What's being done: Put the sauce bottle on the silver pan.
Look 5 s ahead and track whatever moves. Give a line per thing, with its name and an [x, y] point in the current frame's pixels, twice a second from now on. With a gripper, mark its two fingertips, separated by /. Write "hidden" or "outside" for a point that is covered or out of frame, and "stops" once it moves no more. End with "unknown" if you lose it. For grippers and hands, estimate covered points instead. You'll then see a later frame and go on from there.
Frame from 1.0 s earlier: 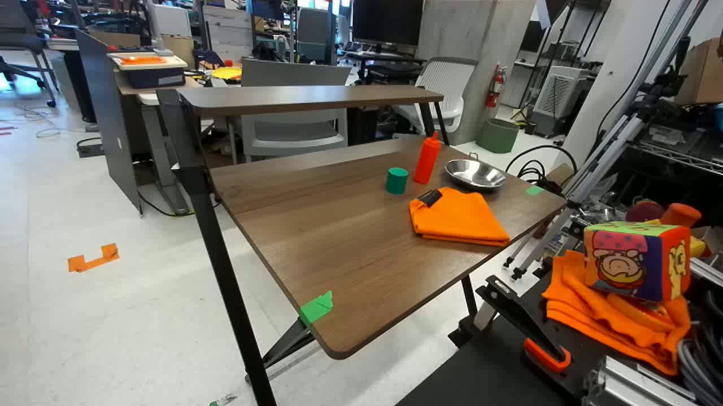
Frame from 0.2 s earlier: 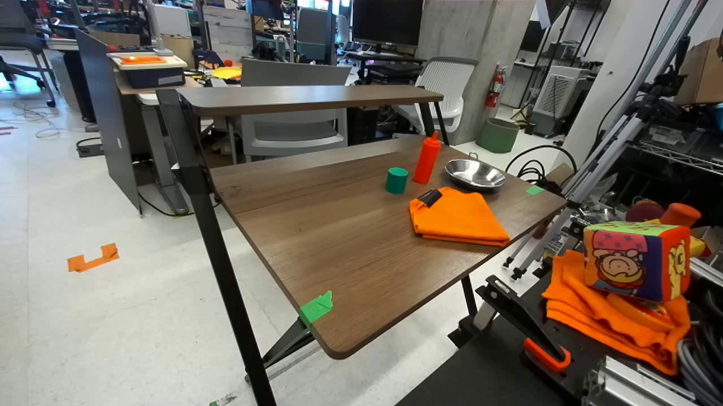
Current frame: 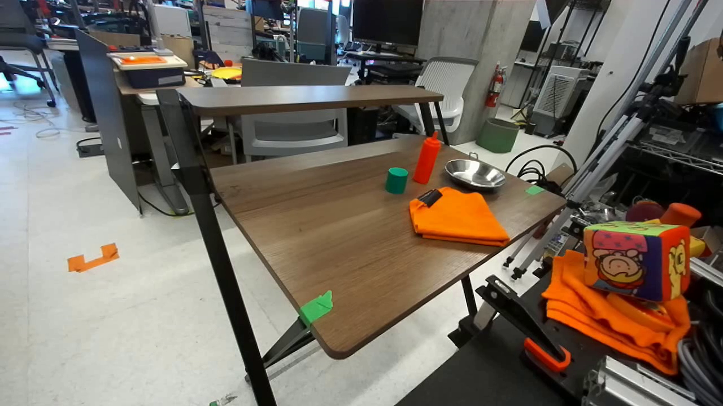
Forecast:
red sauce bottle: [427, 159] [427, 159] [427, 159] [427, 159] [427, 159] [427, 158] [429, 148] [430, 137] [458, 129] [487, 122] [499, 137]
gripper: outside [633, 52]/[595, 41] [535, 64]/[492, 53] [486, 89]/[443, 82] [464, 118]/[422, 116] [455, 139]/[414, 140] [450, 149]/[426, 152] [445, 133]/[429, 136] [467, 75]/[449, 75] [512, 102]/[493, 101] [518, 133]/[500, 132]

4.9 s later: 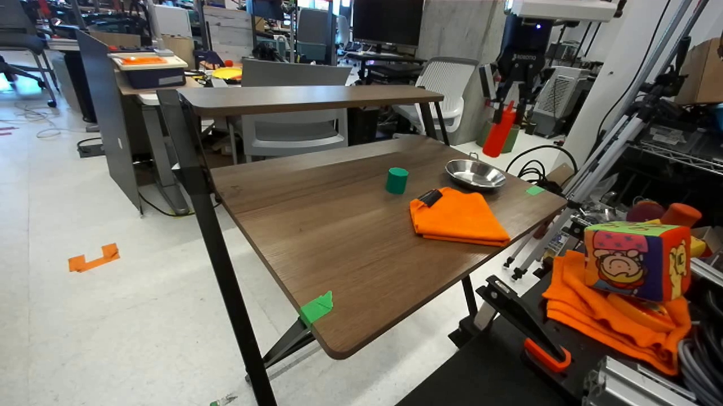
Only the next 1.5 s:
red sauce bottle: [499, 131] [498, 152] [485, 153] [478, 160]
gripper: [517, 125]/[499, 124] [514, 148]/[497, 147] [499, 148]/[482, 147] [496, 154]/[472, 153]

